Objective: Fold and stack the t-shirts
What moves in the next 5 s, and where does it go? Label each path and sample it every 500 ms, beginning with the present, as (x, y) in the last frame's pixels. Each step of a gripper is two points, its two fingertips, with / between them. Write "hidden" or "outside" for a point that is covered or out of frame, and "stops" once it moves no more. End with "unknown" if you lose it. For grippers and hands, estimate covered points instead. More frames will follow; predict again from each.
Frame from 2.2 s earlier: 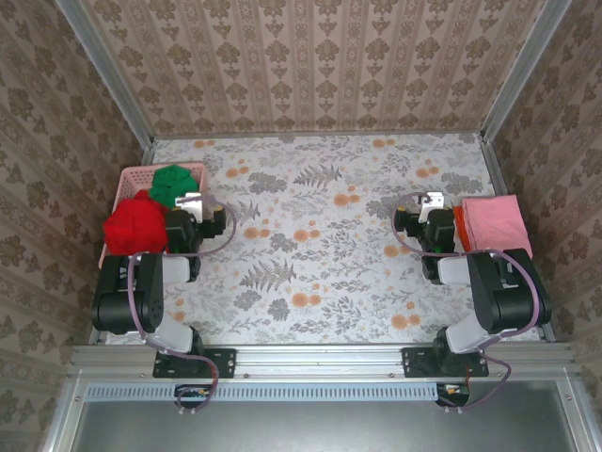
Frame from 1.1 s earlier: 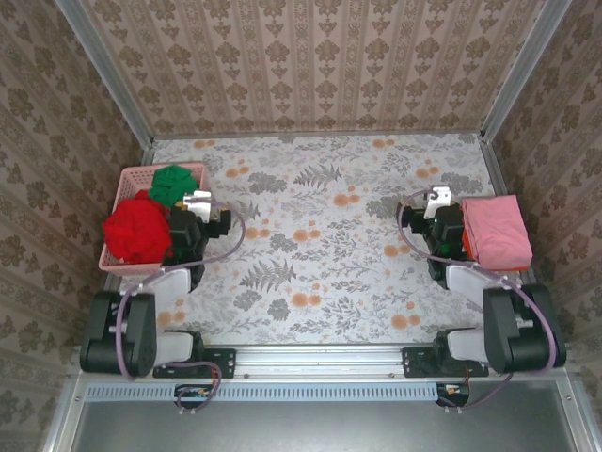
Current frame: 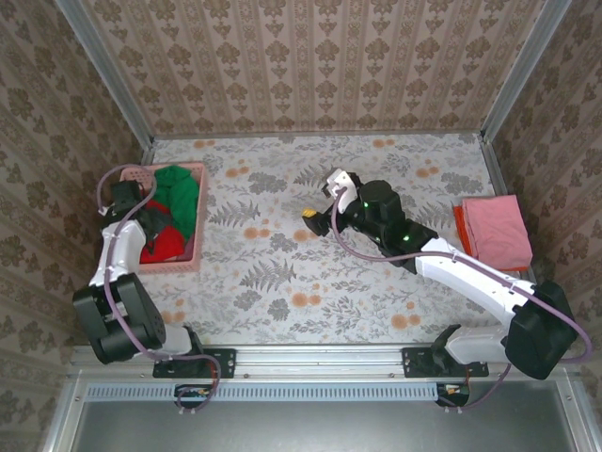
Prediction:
red t-shirt: (147, 230) (148, 228) (152, 208) (191, 171) (253, 187) (315, 202) (304, 206) (293, 210) (288, 199) (293, 169) (311, 190)
robot's left gripper: (135, 246)/(156, 224) (147, 237)/(147, 237) (104, 170)/(104, 170) (175, 80)/(176, 80) (251, 47)/(251, 47) (269, 73)/(269, 73) (259, 103)/(259, 103) (199, 156)/(199, 155) (192, 162)/(193, 162) (187, 92)/(187, 92) (218, 141)/(218, 141)
robot's right gripper: (306, 208)/(333, 182) (313, 210)/(339, 183) (308, 202)/(336, 175) (320, 192)/(352, 173) (347, 189)/(380, 185) (345, 205)/(376, 194) (331, 231)/(359, 220) (340, 230)/(355, 229) (355, 211)/(355, 211) (411, 123)/(411, 123) (421, 163)/(421, 163)

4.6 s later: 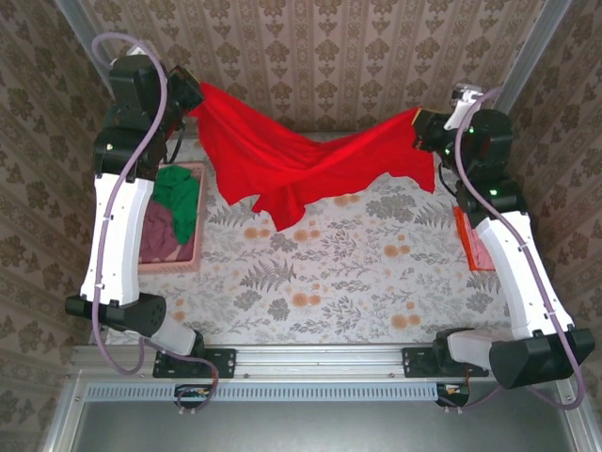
red t-shirt: (296, 160) (315, 198) (319, 199) (324, 200) stops
robot's left gripper: (189, 80)/(189, 80) (221, 158)/(221, 158) (241, 128)/(241, 128) (266, 133)/(280, 125) (238, 169)/(266, 154) (249, 216)/(262, 203) (257, 223)/(267, 212) (256, 224)/(266, 212) (256, 224)/(266, 214) (260, 223)/(262, 220) (261, 220)/(261, 220)
robot's right gripper: (419, 112)/(419, 112) (424, 176)/(424, 176) (423, 177)/(423, 177) (415, 179)/(423, 182) (413, 179)/(441, 190) (406, 196)/(429, 204) (403, 200)/(425, 208) (402, 201)/(424, 210) (401, 202)/(423, 211) (402, 204)/(423, 214) (397, 207)/(418, 212)

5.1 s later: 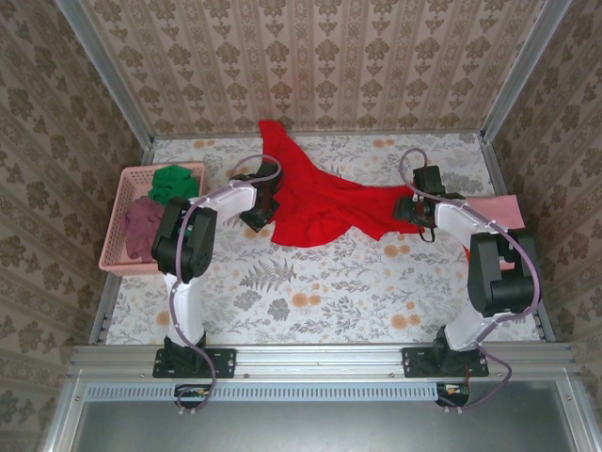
red t-shirt: (325, 198) (325, 198) (325, 198) (329, 195) (352, 183) (347, 167) (339, 179) (326, 140) (347, 88) (332, 146) (316, 200)
robot's left gripper: (261, 220)/(261, 220) (261, 220)/(261, 220) (260, 220)/(260, 220) (256, 213)/(256, 213) (213, 134)/(213, 134) (179, 99)/(179, 99) (193, 89)/(193, 89) (219, 58)/(219, 58) (181, 19)/(181, 19) (215, 186)/(215, 186) (211, 234)/(211, 234)
robot's right gripper: (401, 212)/(420, 216) (408, 202)/(425, 207) (412, 193)/(423, 197) (419, 186)/(419, 186) (439, 120)/(439, 121) (485, 78)/(486, 78) (472, 73)/(472, 73) (432, 69)/(432, 69) (475, 14)/(475, 14) (415, 210)/(415, 210) (412, 242)/(412, 242)

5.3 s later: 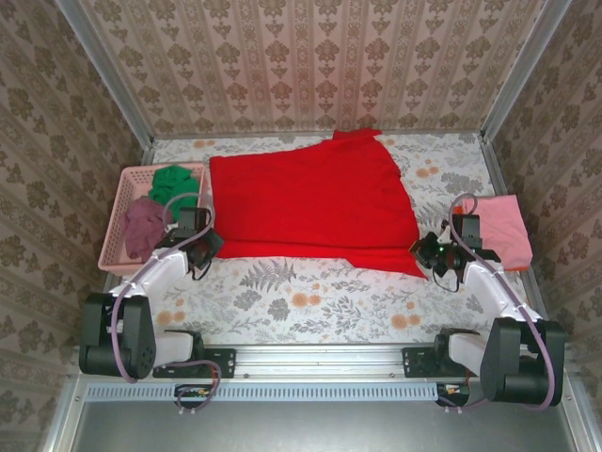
red t-shirt: (315, 203) (313, 209) (313, 209) (313, 209) (313, 209) (313, 209) (313, 209) (312, 213) (311, 215) stops
robot's left gripper: (212, 245)/(212, 245) (206, 248)/(232, 227) (212, 249)/(234, 230) (209, 260)/(215, 251) (210, 264)/(217, 254) (216, 256)/(216, 256) (214, 254)/(215, 254) (214, 280)/(214, 280) (202, 297)/(209, 286) (208, 300)/(216, 288) (211, 297)/(211, 297)
robot's right gripper: (412, 251)/(412, 251) (407, 239)/(426, 252) (399, 256)/(418, 267) (398, 253)/(416, 264) stops

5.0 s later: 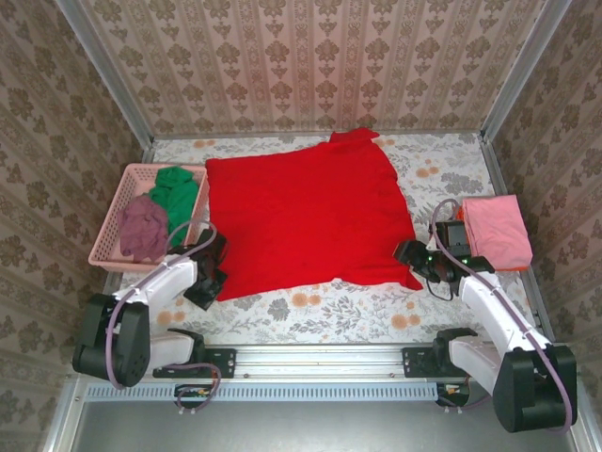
red t-shirt: (308, 218) (308, 218) (308, 218) (307, 215) (307, 204) (307, 197) (306, 194) stops
robot's left gripper: (211, 297)/(211, 297) (211, 296)/(211, 296) (211, 296)/(211, 296) (212, 287)/(212, 287) (205, 261)/(205, 261) (203, 240)/(203, 240) (203, 237)/(203, 237) (205, 238)/(205, 237) (206, 224)/(206, 224) (208, 219)/(208, 219) (210, 215)/(210, 215)
robot's right gripper: (398, 253)/(415, 263) (388, 270)/(409, 274) (396, 280)/(406, 282) (402, 266)/(402, 266) (400, 225)/(400, 225) (393, 195)/(393, 195) (384, 182)/(384, 182) (385, 178)/(385, 178) stops

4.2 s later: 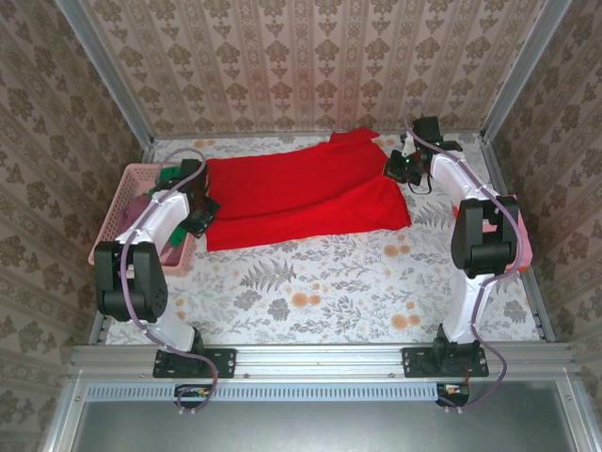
red t-shirt: (307, 191) (307, 191) (307, 190) (308, 190) (308, 190) (315, 200) (321, 209) stops
robot's left gripper: (207, 224)/(207, 224) (209, 218)/(209, 218) (210, 213)/(210, 213) (207, 217)/(224, 200) (236, 219)/(260, 200) (242, 234)/(263, 216) (242, 245)/(263, 227) (242, 245)/(264, 227) (241, 246)/(264, 229) (224, 244)/(243, 228) (217, 250)/(234, 232)
robot's right gripper: (386, 174)/(387, 175) (386, 177)/(386, 177) (393, 179)/(393, 179) (385, 172)/(402, 180) (395, 208)/(407, 213) (414, 238)/(414, 238) (420, 244)/(432, 254) (401, 248)/(412, 257) (412, 244)/(425, 254) (358, 231)/(373, 234) (301, 244)/(314, 235)

